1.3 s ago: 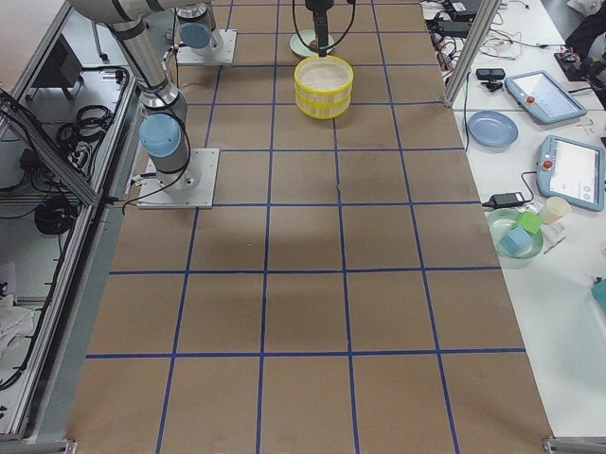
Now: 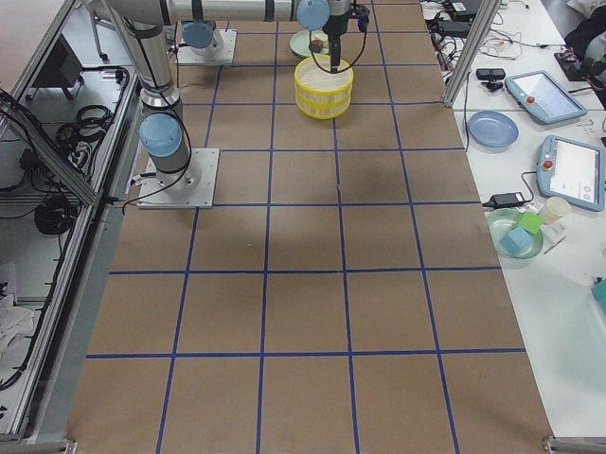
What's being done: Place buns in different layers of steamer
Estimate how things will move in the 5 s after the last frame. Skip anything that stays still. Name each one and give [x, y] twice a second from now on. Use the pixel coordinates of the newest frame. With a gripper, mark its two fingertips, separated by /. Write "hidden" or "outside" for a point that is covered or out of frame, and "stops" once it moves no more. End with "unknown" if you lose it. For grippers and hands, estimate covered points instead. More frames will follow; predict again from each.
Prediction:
yellow steamer layer with white liner: [324, 79] [324, 79] [325, 80] [327, 80] [327, 90] [327, 101] [326, 109] [325, 111] [325, 112] [325, 111] [326, 103]
left gripper: [334, 74]/[334, 68] [332, 93]/[332, 87] [331, 99]/[331, 95] [330, 98]/[330, 95] [333, 108]/[333, 105] [337, 120]/[337, 116] [339, 128]/[340, 125] [338, 131]/[339, 127] [338, 131]/[339, 128] [337, 131]/[338, 127] [335, 122]/[336, 118]
right gripper: outside [320, 40]/[320, 34] [320, 40]/[320, 35] [320, 42]/[320, 37] [323, 43]/[323, 38] [326, 44]/[326, 40] [329, 47]/[329, 42] [334, 50]/[334, 45] [336, 60]/[336, 56] [335, 76]/[335, 72] [330, 73]/[330, 68]

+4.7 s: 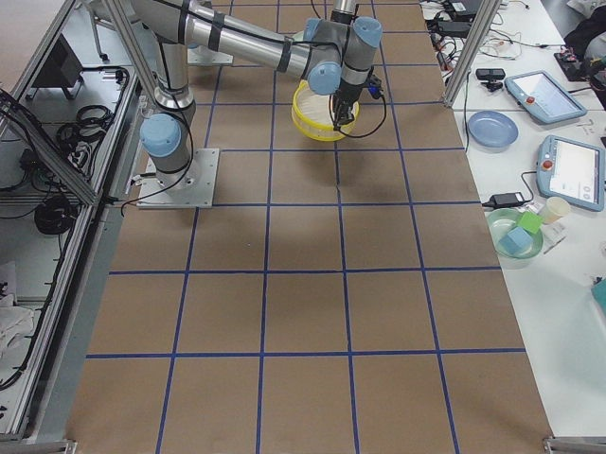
yellow steamer layer with white liner: [325, 111] [326, 99] [327, 88] [328, 82] stops
left gripper: [337, 131]/[338, 127] [334, 118]/[335, 115] [332, 106]/[332, 103] [330, 99]/[330, 96] [330, 97]/[330, 94] [330, 96]/[330, 93] [330, 98]/[330, 94] [330, 100]/[330, 94] [332, 86]/[332, 81] [331, 66]/[331, 61] [329, 57]/[329, 51]
right gripper: [333, 83]/[333, 78] [329, 68]/[329, 63] [324, 53]/[324, 48] [321, 46]/[321, 40] [318, 46]/[318, 41] [315, 46]/[315, 42] [315, 45]/[315, 41] [315, 45]/[315, 41] [319, 40]/[319, 36] [321, 42]/[321, 37] [321, 48]/[321, 43]

